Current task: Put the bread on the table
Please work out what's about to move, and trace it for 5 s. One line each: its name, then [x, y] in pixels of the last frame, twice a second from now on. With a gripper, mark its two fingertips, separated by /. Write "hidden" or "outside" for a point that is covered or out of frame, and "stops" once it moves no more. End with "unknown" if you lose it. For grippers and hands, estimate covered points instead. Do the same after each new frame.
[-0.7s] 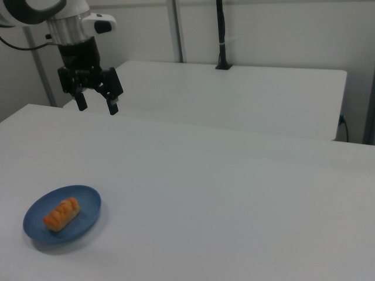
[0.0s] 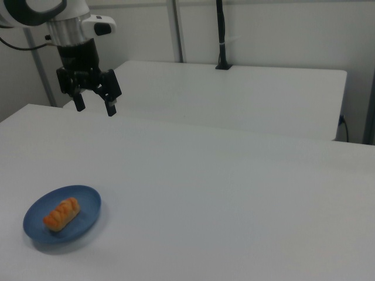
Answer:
golden bread roll: [62, 214] [62, 214] [62, 214] [62, 214] [62, 215] [63, 215] [66, 211] [75, 190] [84, 168] [104, 154] [140, 150]
gripper: [113, 114]/[85, 110] [88, 139]/[59, 133] [74, 170]/[49, 164] [71, 194]/[49, 186] [75, 209]/[55, 200] [78, 218]/[60, 210] [71, 217]/[65, 214] [67, 209]/[60, 206] [80, 177]/[73, 174] [114, 150]/[105, 148] [153, 145]/[144, 144]

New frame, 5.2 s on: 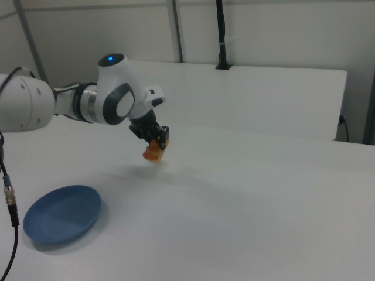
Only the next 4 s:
golden bread roll: [156, 149] [159, 156] [162, 162] stops
gripper: [164, 148]/[155, 146] [170, 159]/[159, 158] [176, 159]/[154, 156] [168, 138]/[146, 136] [131, 121]/[106, 119] [101, 123]/[74, 120] [103, 127]/[76, 122] stops

